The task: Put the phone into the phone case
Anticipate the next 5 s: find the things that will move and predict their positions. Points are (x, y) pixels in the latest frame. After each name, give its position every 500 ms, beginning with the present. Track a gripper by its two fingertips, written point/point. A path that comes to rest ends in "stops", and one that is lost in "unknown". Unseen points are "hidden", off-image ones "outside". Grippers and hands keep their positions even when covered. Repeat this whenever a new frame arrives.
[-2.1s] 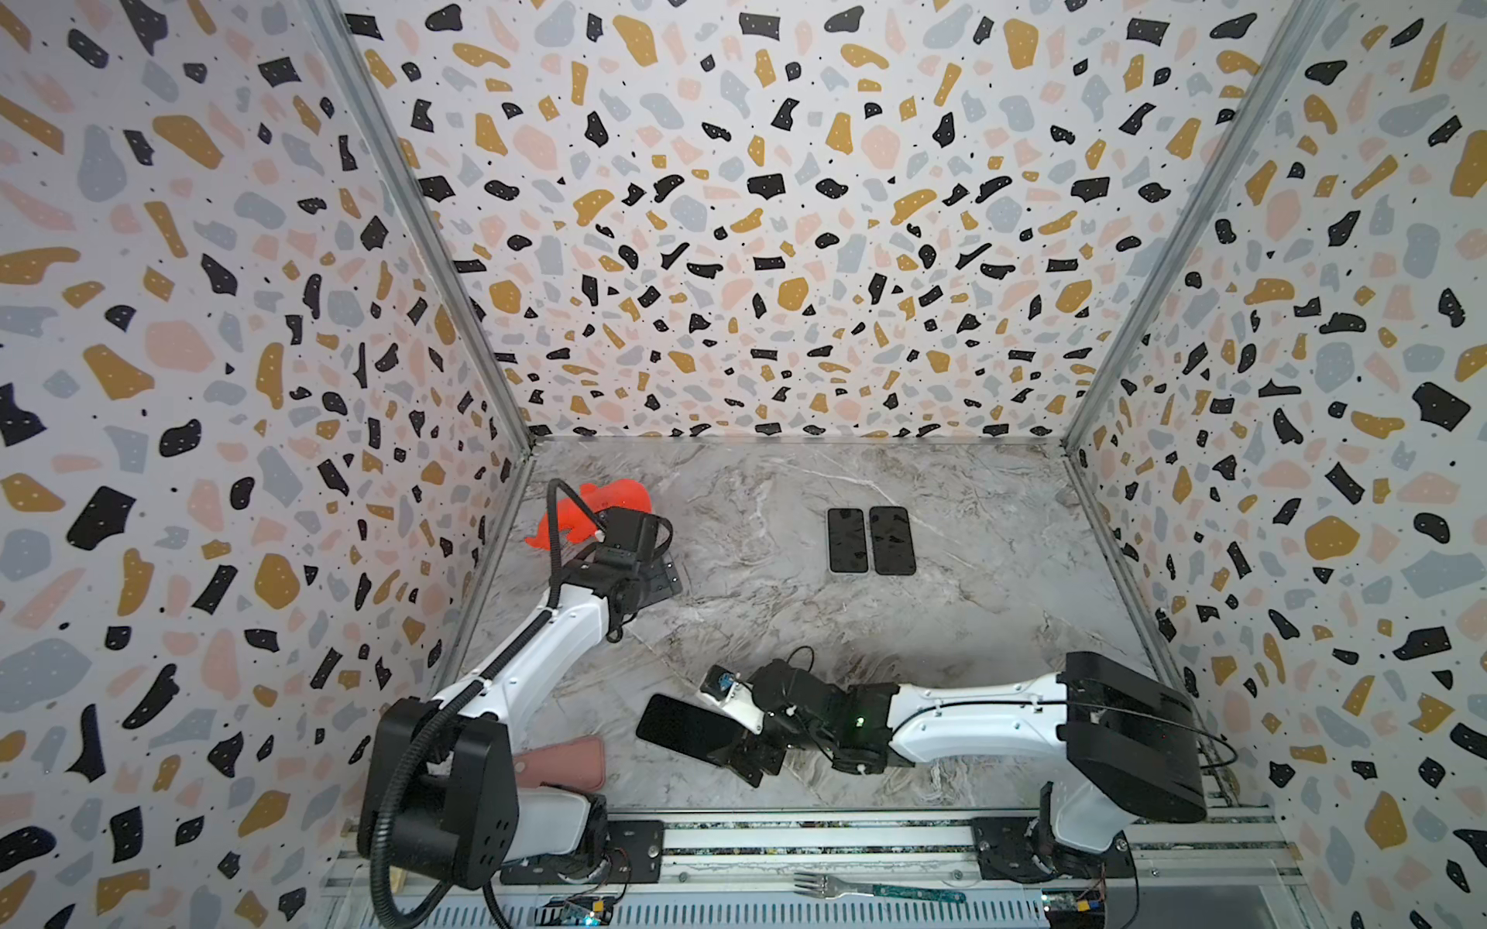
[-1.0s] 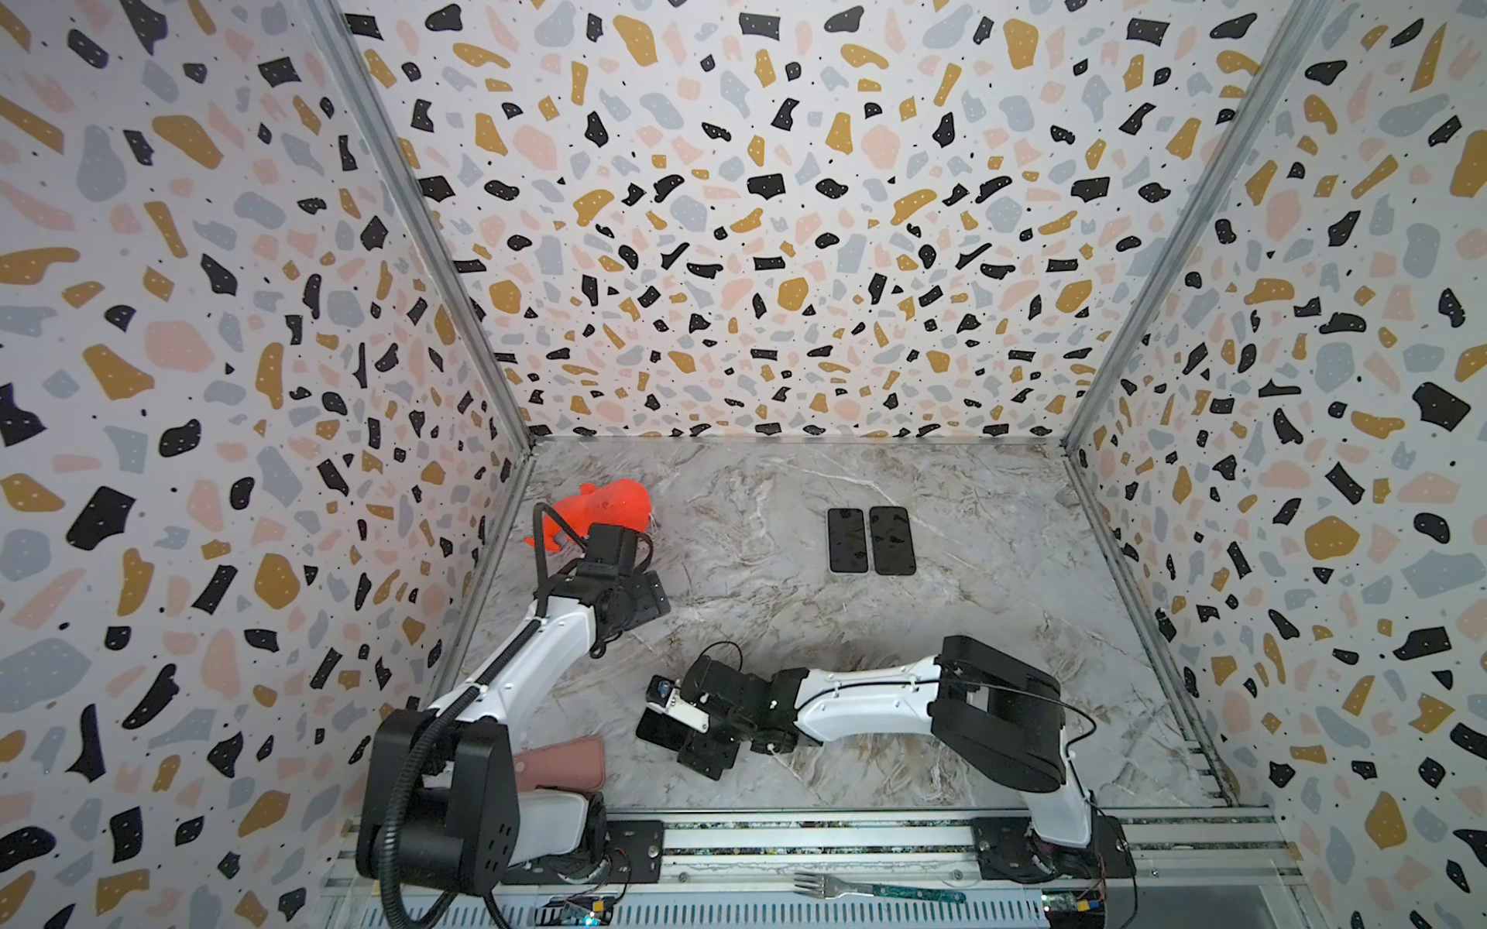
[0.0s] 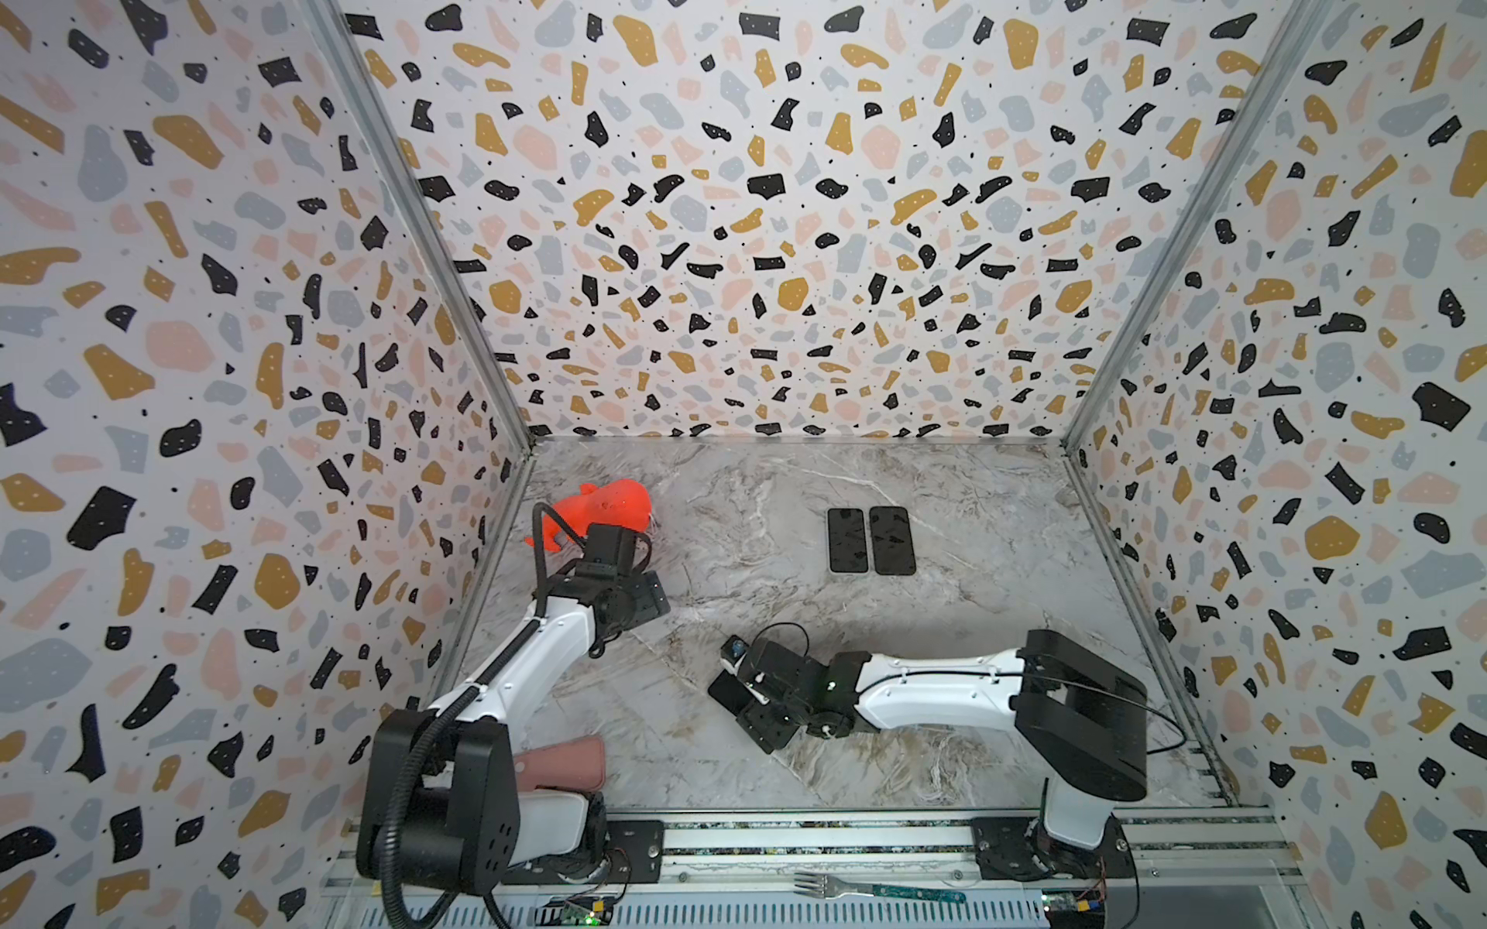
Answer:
black phone: (750, 708) (827, 705) (857, 713) stops
robot's left gripper: (603, 622)/(653, 600) (603, 624)/(653, 601) (601, 637)/(643, 616) (558, 675)/(589, 647) (546, 741)/(569, 709) (549, 737)/(563, 717) (560, 724)/(561, 723) (552, 759)/(576, 722) (550, 747)/(574, 708) (550, 766)/(575, 726) (575, 769)/(603, 733)
robot's right gripper: (742, 722)/(771, 689) (824, 720)/(860, 698) (841, 727)/(878, 708) (839, 711)/(886, 683) (837, 694)/(883, 663) (838, 695)/(883, 663) (842, 679)/(887, 650) (841, 669)/(882, 641) stops

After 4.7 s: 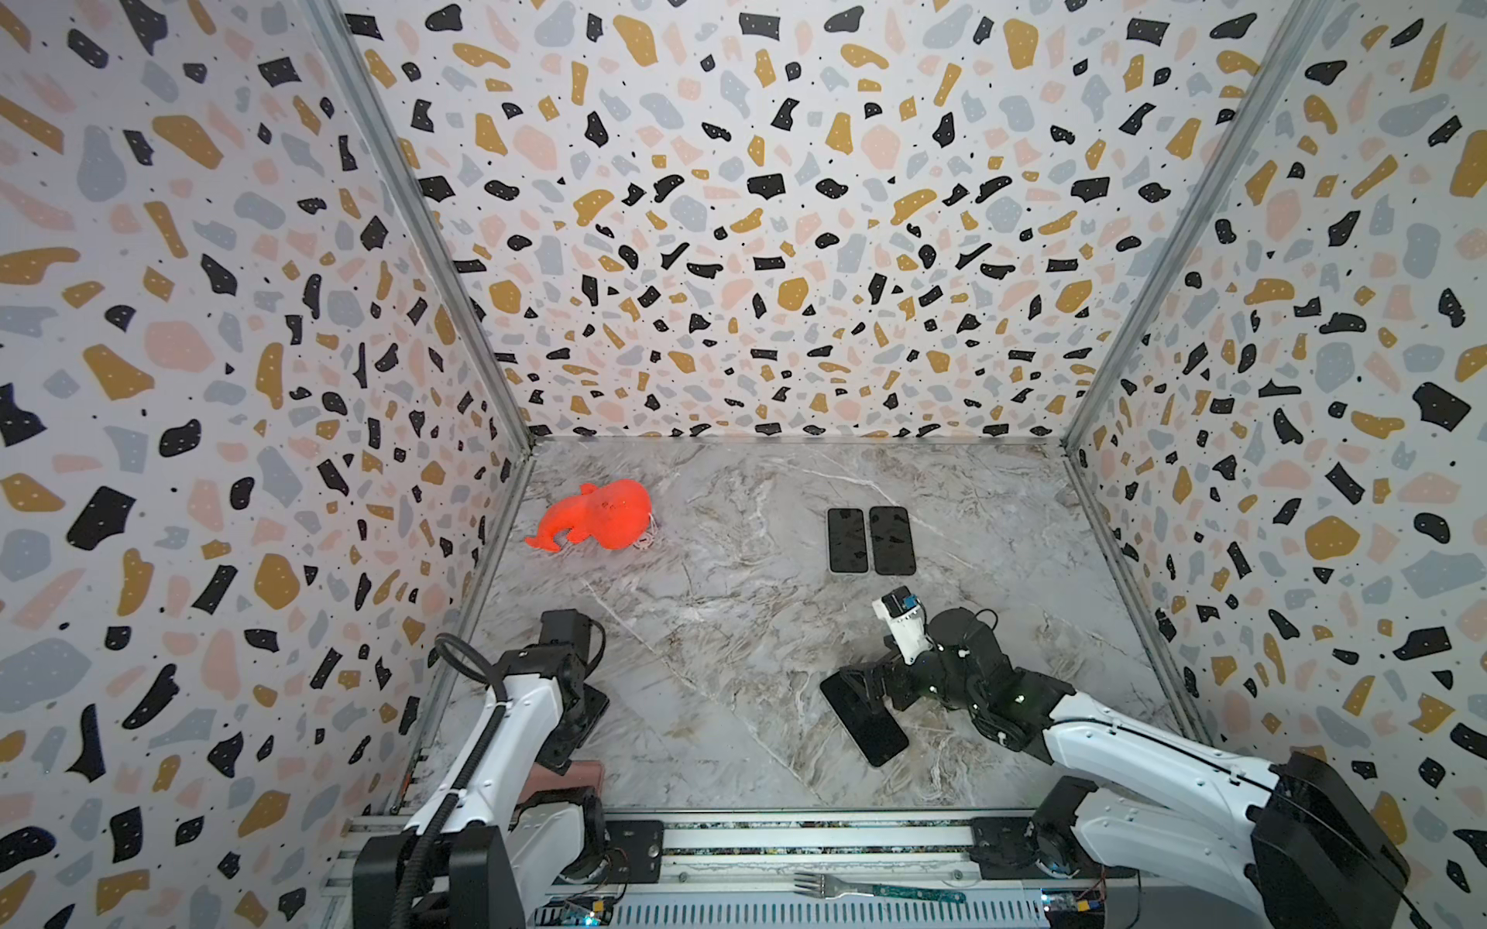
pink phone case: (553, 780) (553, 780) (553, 780) (579, 748) (697, 676) hidden hidden hidden hidden hidden (755, 629)
robot's left gripper: (557, 763)/(583, 724) (581, 766)/(607, 729) (596, 771)/(605, 757) (618, 728)/(618, 728) (719, 676)/(720, 676) (777, 655)/(778, 655) (785, 655)/(785, 656) (769, 648)/(799, 651) (732, 650)/(785, 653) (735, 650)/(788, 650) (753, 655)/(798, 651)
robot's right gripper: (843, 670)/(882, 642) (847, 665)/(887, 637) (846, 667)/(886, 640) (850, 670)/(891, 643) (859, 667)/(902, 641) (863, 672)/(907, 649) (863, 683)/(903, 666) (858, 711)/(900, 691) (846, 731)/(895, 703) stops

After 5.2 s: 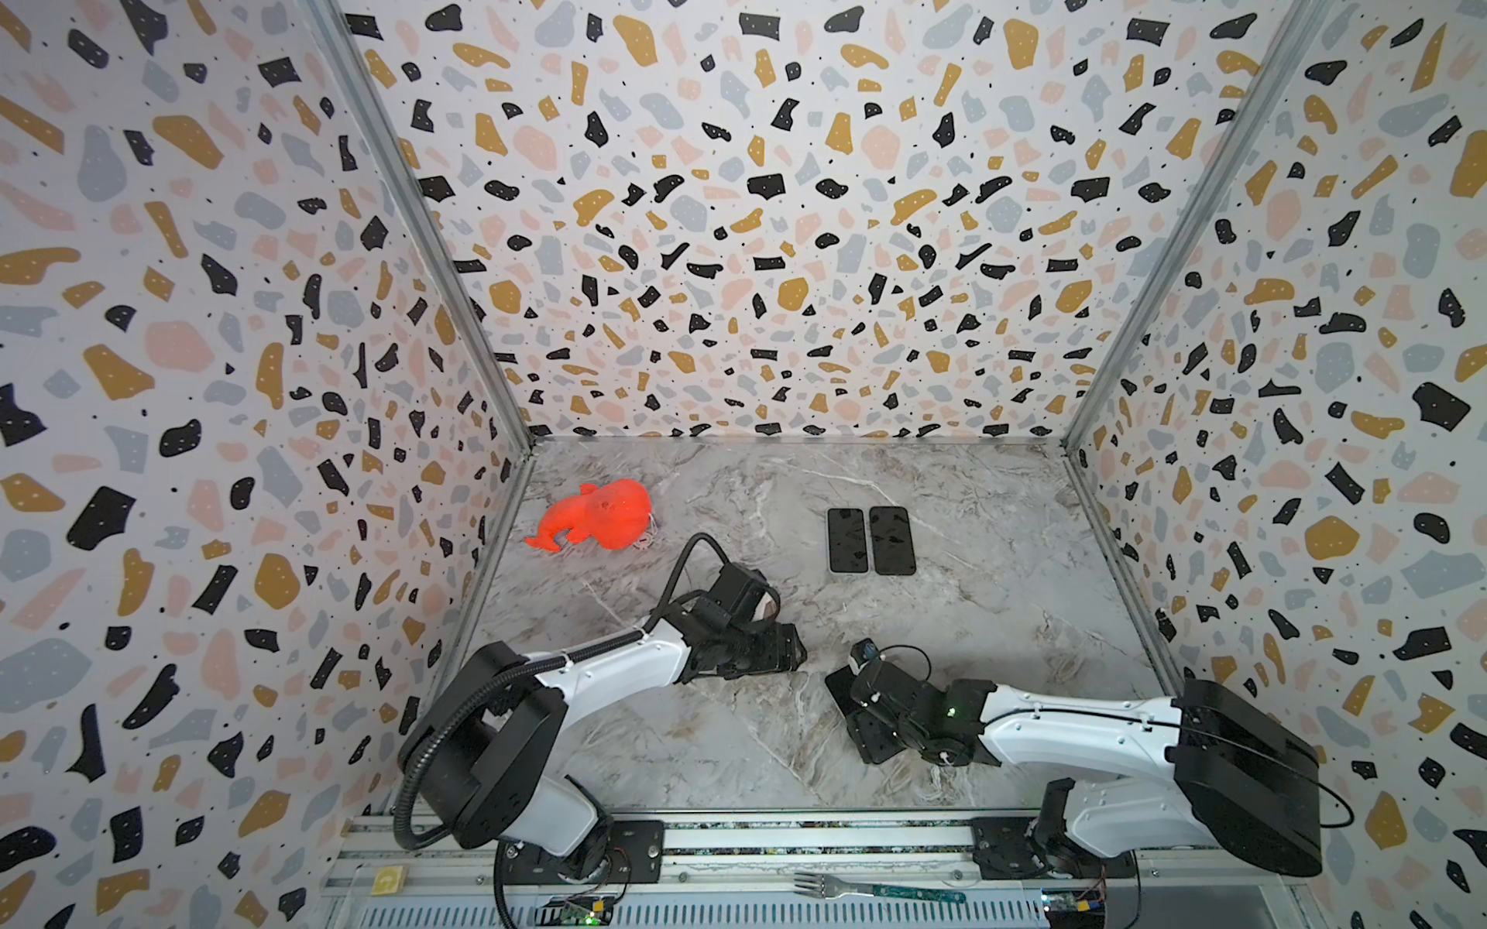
black phone: (864, 715) (864, 713) (863, 711) (862, 708) (862, 706) (864, 706) (867, 670) (871, 625) (881, 597) (883, 590) (885, 585)
robot's left gripper: (764, 661)/(804, 656) (791, 667)/(817, 662) (804, 684)/(823, 679) (823, 682)/(832, 679) (827, 678)/(830, 677) (835, 673)/(837, 672) (832, 649)/(833, 648) (835, 601)/(836, 600) (842, 576)/(843, 575) stops
robot's right gripper: (849, 728)/(887, 710) (847, 727)/(882, 710) (844, 723)/(878, 707) (841, 723)/(874, 707) (840, 722)/(874, 706) (837, 704)/(875, 686) (859, 647)/(898, 638) (886, 633)/(912, 644) (907, 628)/(913, 648) (913, 621)/(913, 629) (913, 616)/(913, 618)

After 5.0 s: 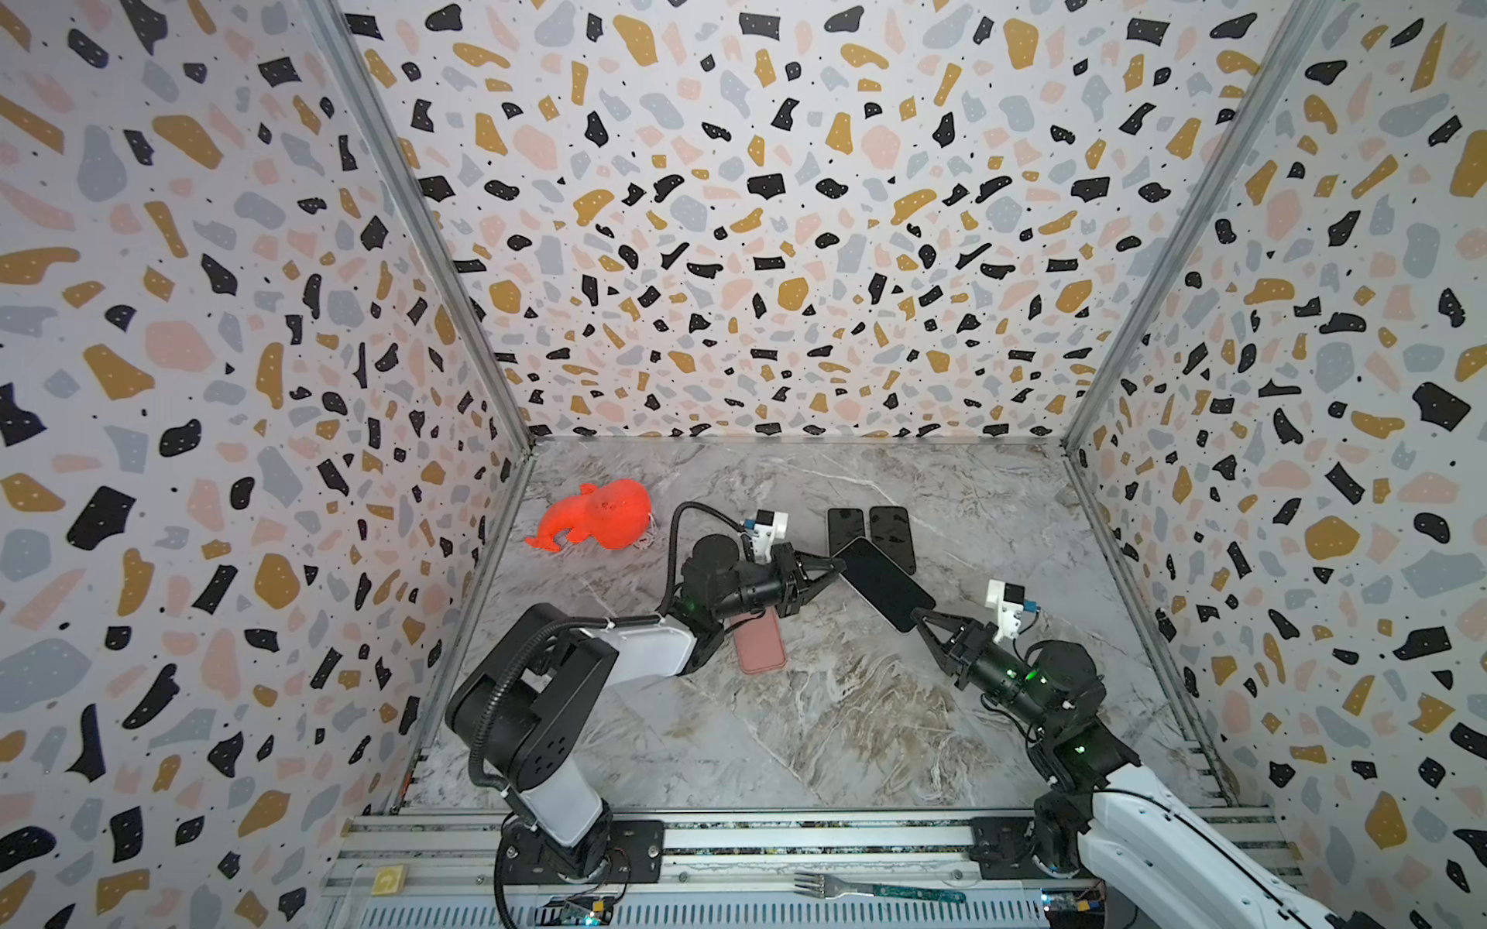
black phone: (885, 585) (883, 597) (874, 629) (871, 639) (871, 643) (871, 648) (870, 652) (859, 667) (838, 683) stops
pink phone case: (755, 629) (755, 629) (755, 629) (755, 629) (760, 639) (764, 648) (798, 678) (819, 690) stops
robot's left gripper: (844, 569)/(844, 567) (817, 595)/(839, 576) (745, 576)/(786, 565) (726, 581)/(766, 570) (734, 581)/(772, 571) (734, 609)/(772, 601) (754, 655)/(788, 650) (754, 681)/(787, 674) (751, 660)/(784, 650) stops
robot's right gripper: (913, 616)/(913, 618) (914, 622)/(914, 624) (905, 645)/(906, 646) (904, 652)/(906, 653) (903, 656)/(905, 657) (904, 660)/(905, 662) (904, 664)/(906, 665) (895, 675)/(897, 677) (874, 690)/(875, 693) stops

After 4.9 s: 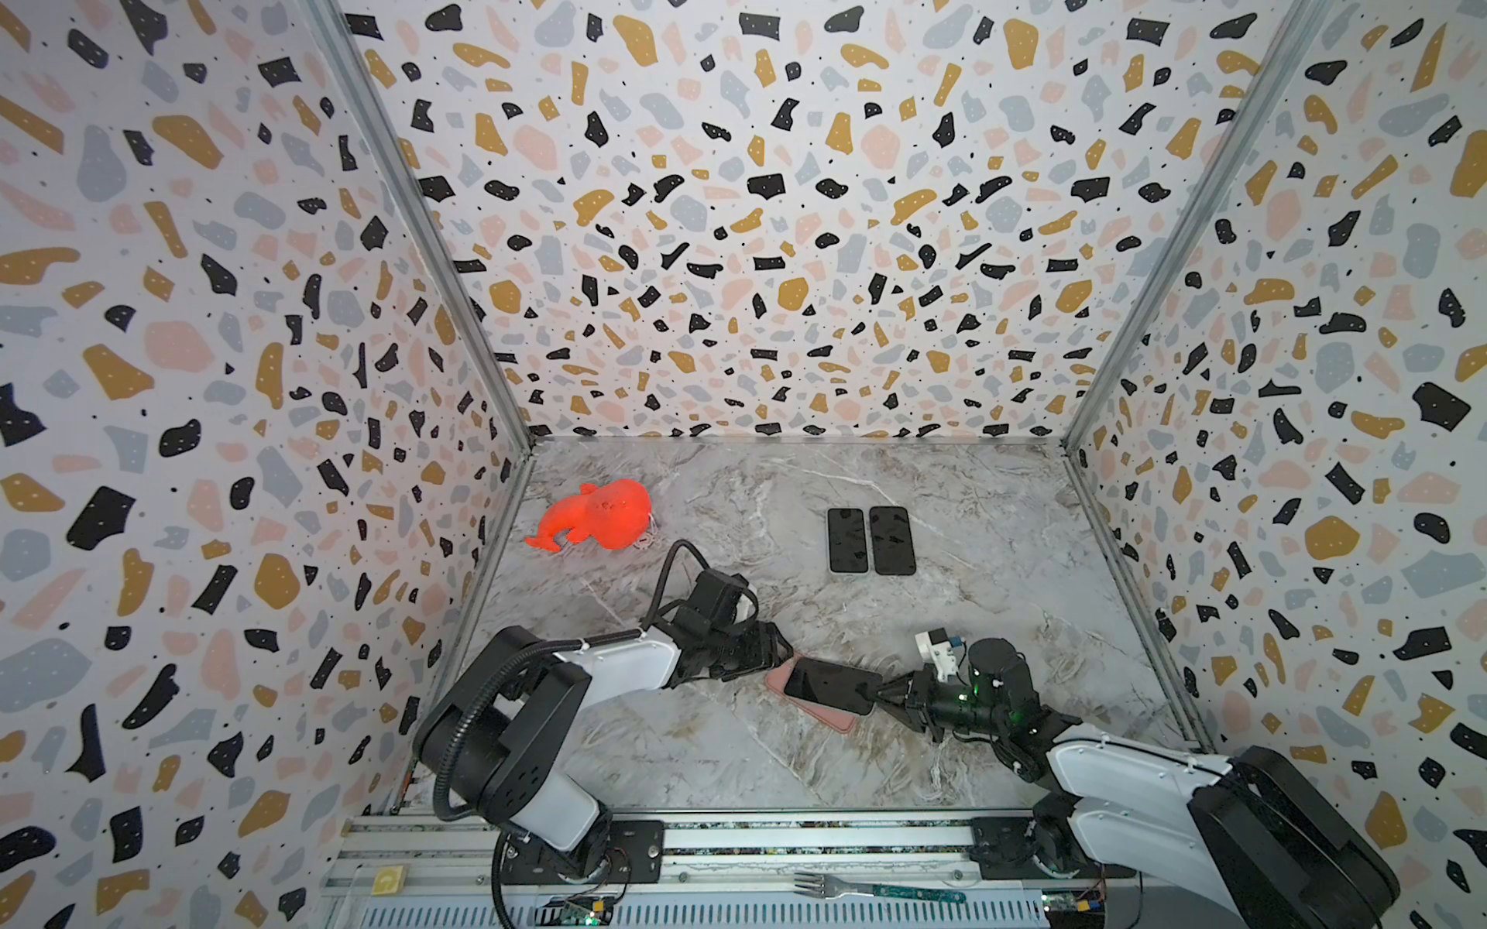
robot's left gripper: (762, 662)/(792, 654) (765, 663)/(790, 656) (772, 664)/(796, 657) (774, 665)/(796, 658) (772, 663)/(793, 656) (770, 660)/(791, 653) (769, 657)/(790, 650) (771, 659)/(791, 653) (774, 667)/(794, 661) (765, 671)/(787, 665) (767, 692)/(792, 686)
robot's right gripper: (869, 693)/(870, 695) (864, 689)/(866, 691) (860, 689)/(861, 691) (854, 687)/(856, 689) (849, 687)/(851, 689) (846, 689)/(850, 693) (840, 690)/(844, 694) (834, 692)/(846, 699) (842, 694)/(860, 701) (847, 686)/(866, 692) (849, 658)/(867, 659)

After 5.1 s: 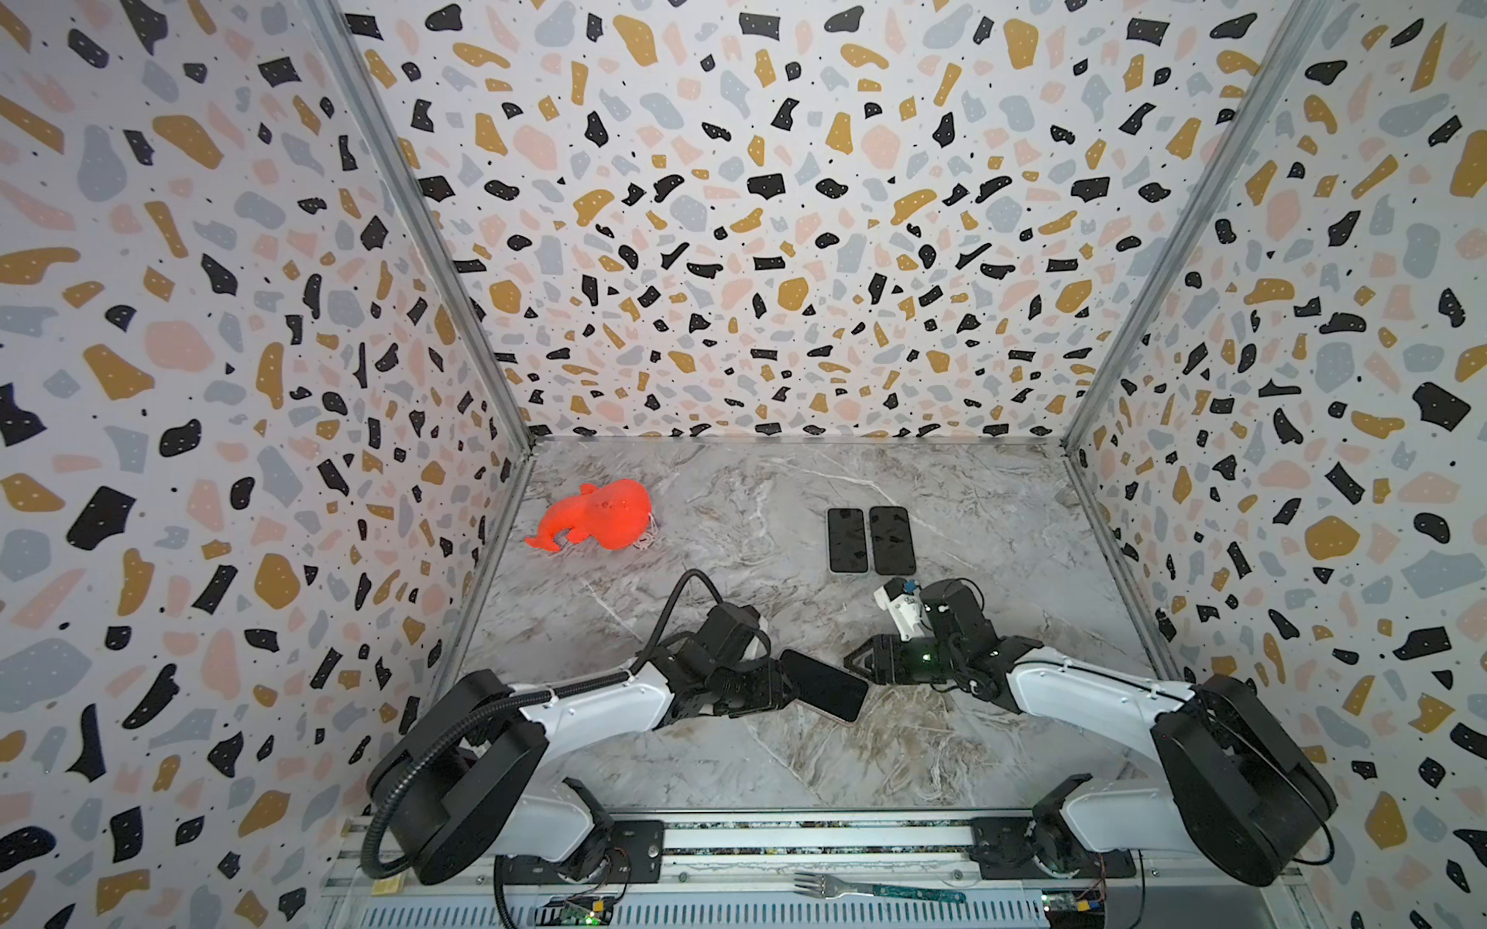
robot's left gripper: (771, 697)/(797, 692) (784, 697)/(809, 692) (810, 669)/(832, 667) (796, 690)/(821, 688) (813, 719)/(836, 717) (823, 721)/(835, 720) (826, 721)/(831, 720) (825, 724)/(827, 724) (816, 718)/(826, 718) stops
robot's right gripper: (846, 660)/(864, 661) (847, 675)/(864, 675) (857, 692)/(872, 692) (859, 706)/(875, 705) (858, 710)/(874, 709) (856, 717)/(872, 716) (857, 719)/(871, 717) (857, 721)/(871, 720) (859, 699)/(874, 698) (867, 713)/(877, 713) (866, 717)/(872, 718)

